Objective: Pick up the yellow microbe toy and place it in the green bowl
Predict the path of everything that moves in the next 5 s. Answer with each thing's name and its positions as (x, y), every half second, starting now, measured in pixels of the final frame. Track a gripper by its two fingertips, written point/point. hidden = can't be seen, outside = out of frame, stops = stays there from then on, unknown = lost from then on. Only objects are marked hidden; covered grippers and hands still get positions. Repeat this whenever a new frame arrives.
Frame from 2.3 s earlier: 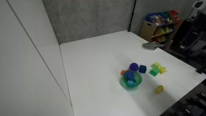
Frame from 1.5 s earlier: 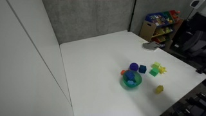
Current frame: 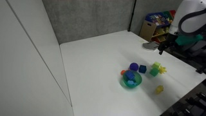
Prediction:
yellow microbe toy: (162, 70) (162, 70) (162, 70) (162, 70) (162, 70) (162, 70) (162, 70) (163, 69) (162, 68) (160, 64) (158, 59)
gripper: (171, 52)/(161, 54) (168, 57)/(158, 58) (171, 61)/(161, 61) (172, 63)/(162, 64) (172, 63)/(162, 64) (169, 67)/(159, 67) (165, 68)/(156, 68) (167, 69)/(158, 69) (166, 70)/(160, 70) (162, 66)/(159, 67) (161, 61)/(158, 61)

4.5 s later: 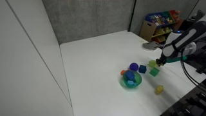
yellow microbe toy: (160, 63) (158, 59) (159, 59) (157, 61) (157, 61) (154, 63) (146, 67) (140, 72) (138, 77) (137, 78) (137, 79)
gripper: (162, 66)/(159, 66) (161, 61)/(158, 61) (163, 61)/(160, 62) (160, 64)/(158, 65) (160, 65)/(158, 66) (158, 65)/(156, 66) (148, 68)/(147, 70) (145, 74)/(143, 76) (142, 76)/(140, 80) (142, 72)/(137, 78) (146, 65)/(140, 70)

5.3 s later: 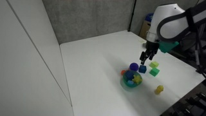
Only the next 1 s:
gripper: (151, 60)/(143, 64) (159, 49)/(150, 52) (170, 40)/(159, 43)

